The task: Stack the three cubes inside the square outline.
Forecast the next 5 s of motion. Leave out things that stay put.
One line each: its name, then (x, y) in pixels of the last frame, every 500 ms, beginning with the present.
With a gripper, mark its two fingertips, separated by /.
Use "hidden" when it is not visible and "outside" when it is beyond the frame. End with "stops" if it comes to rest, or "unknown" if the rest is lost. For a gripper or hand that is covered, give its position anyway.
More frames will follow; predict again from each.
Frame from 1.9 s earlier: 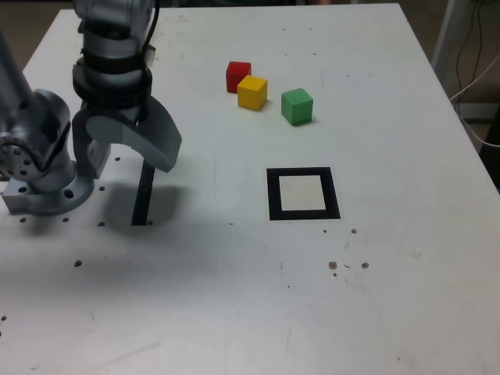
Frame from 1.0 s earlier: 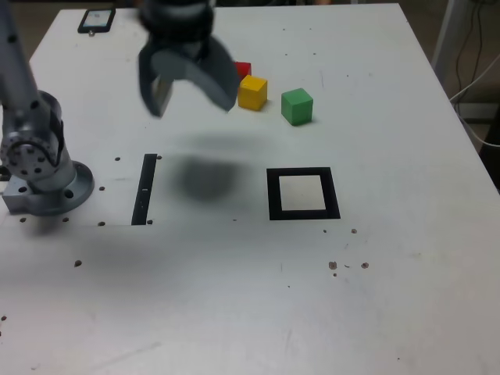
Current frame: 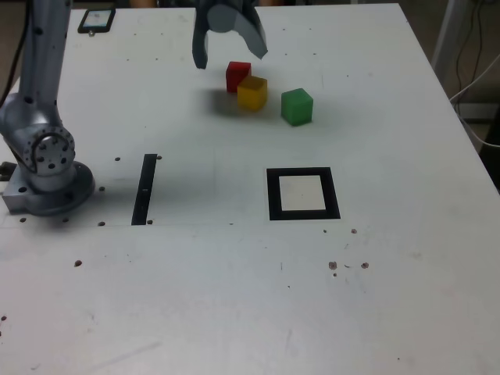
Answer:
red cube: (238, 77) (238, 77) (237, 78) (237, 75) (240, 67) (246, 52) (262, 80) (276, 148) (289, 175) (293, 183) (293, 180)
gripper: (260, 71)/(207, 60) (263, 82)/(214, 72) (252, 90)/(215, 81) (235, 88)/(225, 86) (237, 85)/(230, 84) (244, 52)/(239, 52) (245, 91)/(239, 90) (268, 163)/(261, 162) (294, 191)/(281, 188) (313, 200)/(280, 190) (335, 202)/(277, 185)

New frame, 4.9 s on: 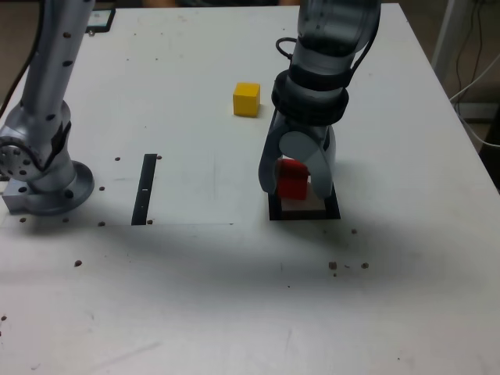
yellow cube: (247, 100) (247, 100) (247, 100) (247, 100) (247, 100) (246, 100) (243, 101) (250, 84) (262, 80) (271, 106) (280, 133)
gripper: (331, 200)/(278, 185) (338, 181)/(269, 165) (297, 74)/(233, 68) (268, 88)/(211, 75) (269, 116)/(217, 103) (255, 111)/(225, 103) (254, 111)/(234, 106) (254, 88)/(244, 87) (267, 91)/(256, 89) (276, 142)/(263, 139) (282, 159)/(269, 156)

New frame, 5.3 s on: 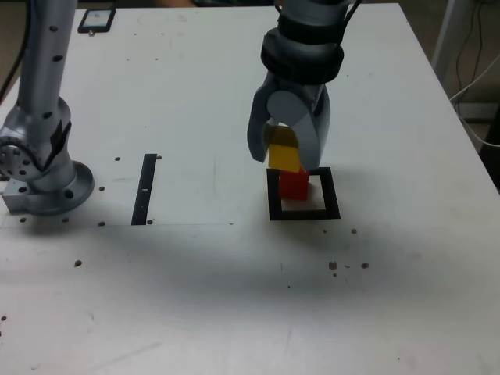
yellow cube: (285, 149) (287, 152) (286, 155) (289, 159) (295, 162) stops
green cube: hidden hidden hidden hidden (297, 107) (297, 107) (297, 107) (297, 107) (289, 106) (290, 99) (291, 92)
gripper: (286, 160)/(274, 156) (292, 165)/(276, 159) (306, 177)/(273, 164) (339, 183)/(280, 161) (345, 157)/(275, 136) (328, 78)/(264, 66) (327, 111)/(274, 97) (314, 116)/(277, 105) (298, 114)/(277, 108) (291, 104)/(281, 101) (294, 91)/(284, 88)

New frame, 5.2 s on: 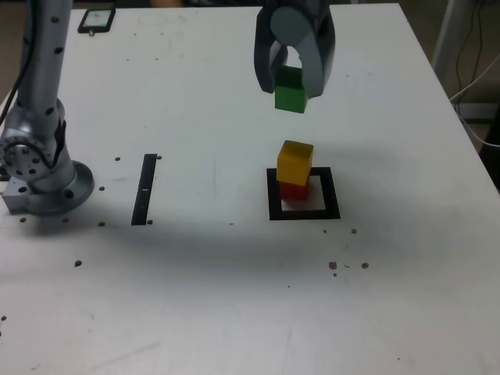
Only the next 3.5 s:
green cube: (291, 89) (285, 110) (284, 121) (289, 130) (291, 139) (297, 142) stops
gripper: (295, 91)/(285, 88) (290, 112)/(279, 108) (287, 123)/(276, 119) (299, 134)/(282, 129) (323, 152)/(282, 138) (352, 142)/(277, 120) (314, 100)/(235, 85) (245, 144)/(171, 135)

